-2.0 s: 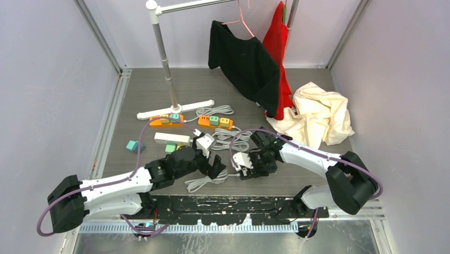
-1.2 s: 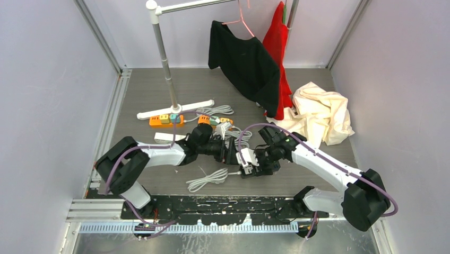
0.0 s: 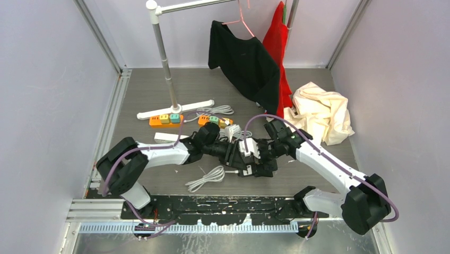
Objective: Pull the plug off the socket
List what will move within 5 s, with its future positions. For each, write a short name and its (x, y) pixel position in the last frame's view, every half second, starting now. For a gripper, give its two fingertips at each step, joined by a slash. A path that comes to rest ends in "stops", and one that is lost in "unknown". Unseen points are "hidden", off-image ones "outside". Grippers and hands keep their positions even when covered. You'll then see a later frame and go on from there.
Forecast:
black power strip: (256, 171) (234, 157) (193, 135) (156, 117) (142, 107) (143, 101) stops
robot's left gripper: (243, 167)/(246, 168) (220, 158)/(224, 160) (176, 139)/(183, 141) (143, 122)/(150, 120) (140, 114)/(145, 112) (138, 106)/(143, 103) (133, 96)/(144, 88) (136, 89)/(147, 78) (175, 120)/(183, 119) (172, 140)/(186, 146) (169, 139)/(183, 145)
robot's right gripper: (255, 175)/(252, 155) (260, 171)/(256, 149) (260, 171)/(256, 150) (260, 170)/(257, 148) (260, 170)/(256, 148) (260, 171)/(256, 149) (260, 171)/(257, 149) (265, 165)/(264, 144) (275, 145)/(285, 131) (282, 136)/(295, 129) (280, 140)/(292, 133)

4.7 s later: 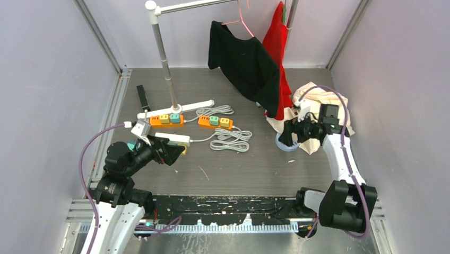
round light blue socket: (286, 142) (287, 142) (281, 145) (265, 156) (262, 155) (255, 158) (246, 163) (240, 166) stops
pink plug: hidden hidden hidden hidden (258, 153) (251, 156) (240, 161) (235, 162) (234, 162) (234, 162) hidden
robot's left gripper: (170, 139)/(184, 146) (169, 139)/(183, 145) (169, 139)/(183, 145) (170, 139)/(184, 145) (177, 140)/(188, 147) (178, 140)/(188, 147) (177, 140)/(188, 147) (178, 140)/(188, 147) (199, 148)/(207, 154) (215, 161)/(227, 169) (224, 155)/(238, 158)
robot's right gripper: (279, 139)/(293, 131) (282, 138)/(292, 133) (275, 145)/(279, 142) (261, 168)/(265, 158) (265, 156)/(272, 143) (275, 141)/(278, 139) (265, 154)/(265, 153) (254, 170)/(254, 170) (253, 163)/(254, 152) (253, 169)/(253, 155) (254, 156)/(259, 144)

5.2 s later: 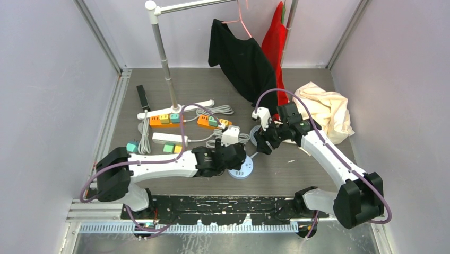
robot's left gripper: (227, 156)/(239, 159) (230, 157)/(238, 159) (231, 158)/(238, 160) (232, 158)/(237, 159) (226, 158)/(231, 160) (233, 156)/(237, 159) (238, 154)/(241, 159) (237, 159)/(241, 163) (234, 156)/(246, 170) (210, 171)/(221, 182) (211, 170)/(222, 177)
robot's right gripper: (257, 150)/(264, 140) (258, 148)/(265, 138) (258, 148)/(266, 138) (257, 148)/(265, 139) (252, 150)/(261, 142) (249, 154)/(258, 148) (248, 155)/(257, 150) (250, 153)/(258, 145) (259, 167)/(255, 147) (242, 167)/(234, 154) (238, 168)/(234, 161)

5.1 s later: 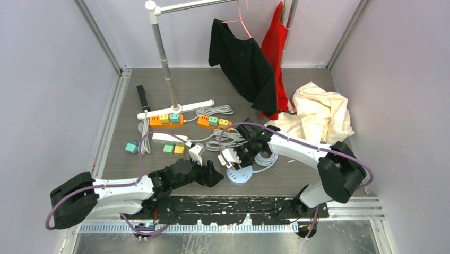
pink plug: hidden (241, 161) (242, 160) (241, 160) (241, 159) (241, 157) (238, 159) (241, 163) (242, 158) (248, 152) hidden
robot's left gripper: (212, 170)/(223, 175) (223, 173)/(233, 174) (240, 173)/(242, 172) (239, 173)/(242, 172) (236, 169)/(239, 168) (235, 169)/(237, 167) (234, 171)/(236, 169) (236, 173)/(238, 172) (236, 170)/(238, 168) (234, 169)/(236, 168) (231, 167)/(234, 167)
robot's right gripper: (237, 167)/(234, 161) (245, 162)/(242, 155) (245, 164)/(243, 157) (242, 163)/(241, 156) (243, 162)/(241, 155) (243, 160)/(242, 153) (241, 162)/(239, 156) (243, 166)/(241, 160) (248, 167)/(245, 161) (250, 154)/(249, 147) (269, 135)/(272, 130)

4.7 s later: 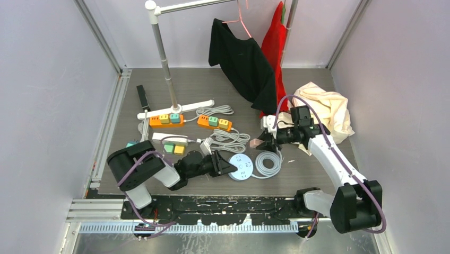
round light blue socket: (240, 167) (237, 165) (236, 166) (237, 168) (240, 168) (248, 165) (254, 161) (288, 155) (321, 150) (312, 156) (305, 161)
pink plug: (255, 143) hidden hidden (285, 130) hidden hidden hidden hidden (285, 130) stops
robot's left gripper: (233, 168)/(236, 167) (230, 166)/(233, 167) (228, 167)/(232, 169) (230, 168)/(233, 171) (233, 167)/(236, 171) (241, 166)/(243, 171) (231, 152)/(239, 166) (207, 157)/(218, 170) (207, 160)/(219, 172) (207, 160)/(219, 172) (204, 152)/(217, 163)
robot's right gripper: (256, 147)/(256, 141) (276, 131)/(279, 128) (278, 135)/(283, 134) (283, 126)/(292, 122) (265, 157)/(265, 141) (255, 172)/(251, 158) (260, 163)/(260, 157) (299, 153)/(302, 149) (323, 152)/(328, 151) (332, 145)/(347, 143) (305, 133)/(316, 123)

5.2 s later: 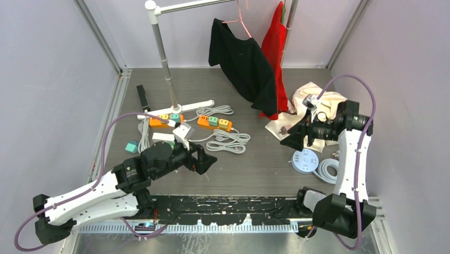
white power strip with green and yellow plugs: (171, 142) (171, 142) (171, 142) (171, 142) (171, 142) (171, 143) (182, 158) (207, 175) (231, 177) (238, 174) (229, 173)
robot's left gripper: (202, 147)/(217, 158) (191, 140)/(209, 147) (188, 129)/(200, 146) (186, 132)/(189, 150) (184, 136)/(186, 146) (185, 138)/(186, 144) (193, 141)/(196, 146) (215, 163)/(218, 163) (236, 159)/(239, 158) (235, 155)/(238, 153) (229, 155)/(232, 153)
robot's right gripper: (281, 141)/(288, 131) (280, 140)/(288, 133) (280, 139)/(289, 132) (279, 140)/(288, 132) (279, 140)/(287, 133) (279, 140)/(287, 133) (279, 140)/(287, 133) (278, 142)/(285, 134) (275, 144)/(282, 136) (272, 145)/(278, 137) (272, 145)/(278, 137)

